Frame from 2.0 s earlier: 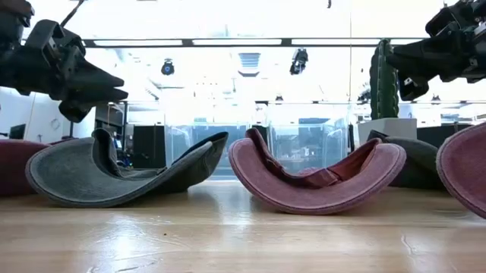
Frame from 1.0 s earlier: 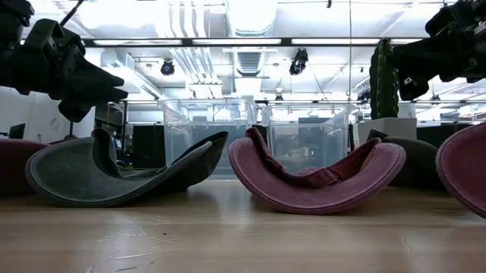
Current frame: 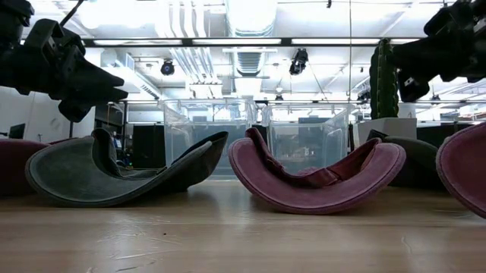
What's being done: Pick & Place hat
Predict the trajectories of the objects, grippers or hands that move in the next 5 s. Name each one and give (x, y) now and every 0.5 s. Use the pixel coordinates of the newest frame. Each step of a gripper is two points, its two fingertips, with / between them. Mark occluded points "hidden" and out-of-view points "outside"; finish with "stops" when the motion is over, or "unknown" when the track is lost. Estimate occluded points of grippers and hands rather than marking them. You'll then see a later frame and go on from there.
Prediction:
robot's right gripper: (392, 50)/(387, 56) outside (399, 20)/(394, 28) outside/(377, 6) (482, 62)/(484, 68) (483, 83)/outside (484, 105)/outside outside outside outside outside

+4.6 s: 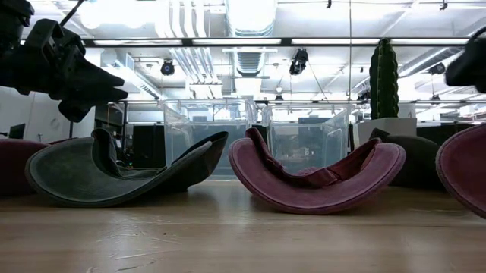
dark grey visor hat: (415, 161) (414, 161) (413, 161) (409, 162) (411, 139) (379, 66) (334, 5) (308, 1) (286, 2) (281, 3) (280, 4)
robot's left gripper: (126, 102)/(125, 92) (126, 102)/(125, 92) (126, 102)/(125, 92) (126, 102)/(125, 92) (127, 101)/(125, 91) (129, 89)/(128, 77) (133, 49)/(129, 32) outside outside outside outside
robot's right gripper: outside outside outside outside outside (429, 41)/(429, 41) outside outside outside outside outside

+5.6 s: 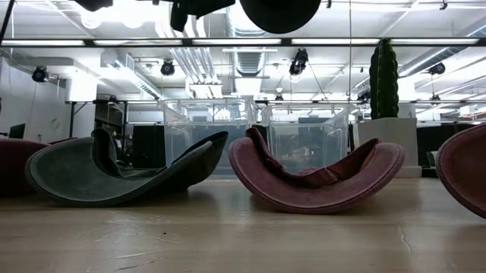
dark grey visor hat: (279, 5) (278, 5) (273, 7) (272, 8) (264, 14) (241, 43) (224, 74) (219, 88) (217, 96) (215, 102) (215, 103)
robot's left gripper: outside (237, 6)/outside (248, 7)/outside (250, 1)/(251, 0) (243, 6)/(243, 6) (219, 41)/(219, 41) (208, 75)/(208, 75) (200, 87)/(200, 87) (200, 95)/(200, 95) (198, 98)/(198, 98) (198, 98)/(198, 98)

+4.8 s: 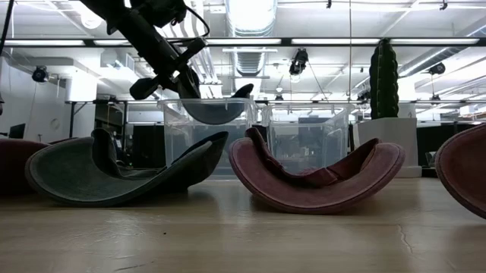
dark grey visor hat: (215, 102) (216, 103) (210, 111) (213, 118) (215, 128) (217, 137) (218, 146) (219, 153) stops
robot's left gripper: (198, 98)/(198, 98) (197, 100)/(199, 98) (195, 107)/(202, 102) (199, 100)/(205, 95) (196, 101)/(202, 97) (195, 102)/(201, 98) (196, 93)/(201, 90) (181, 73)/(186, 69) (165, 55)/(169, 48) (122, 78)/(128, 70) (104, 92)/(112, 86)
robot's right gripper: outside outside outside outside outside outside outside (340, 1)/(342, 2) (364, 10)/(365, 13) (373, 39)/(374, 41) (373, 42)/(374, 44)

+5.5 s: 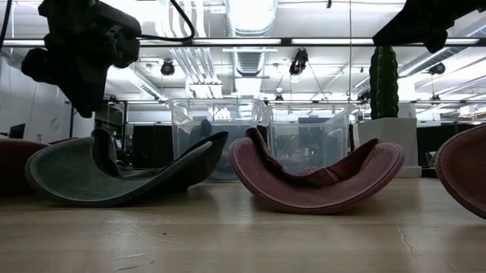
robot's left gripper: (95, 106)/(104, 101) (100, 105)/(107, 99) (108, 105)/(116, 99) (113, 107)/(121, 102) (110, 109)/(129, 99) (109, 103)/(132, 87) (104, 107)/(127, 92) (91, 133)/(115, 123) (105, 138)/(129, 125) (108, 155)/(132, 141) (104, 168)/(128, 153)

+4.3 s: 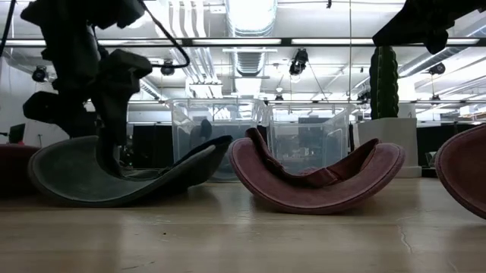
dark grey visor hat: (128, 171) (127, 171) (127, 172) (144, 153) (175, 96) (207, 24) (225, 48) (231, 83) (230, 103) (223, 118) (222, 128)
robot's left gripper: (105, 148)/(129, 135) (110, 163)/(134, 147) (116, 162)/(126, 156) (139, 142)/(139, 142) (146, 85)/(146, 85) (192, 20)/(192, 20) (197, 56)/(197, 56) (215, 89)/(215, 88) (205, 101)/(205, 100) (203, 117)/(203, 117) (201, 121)/(204, 119)

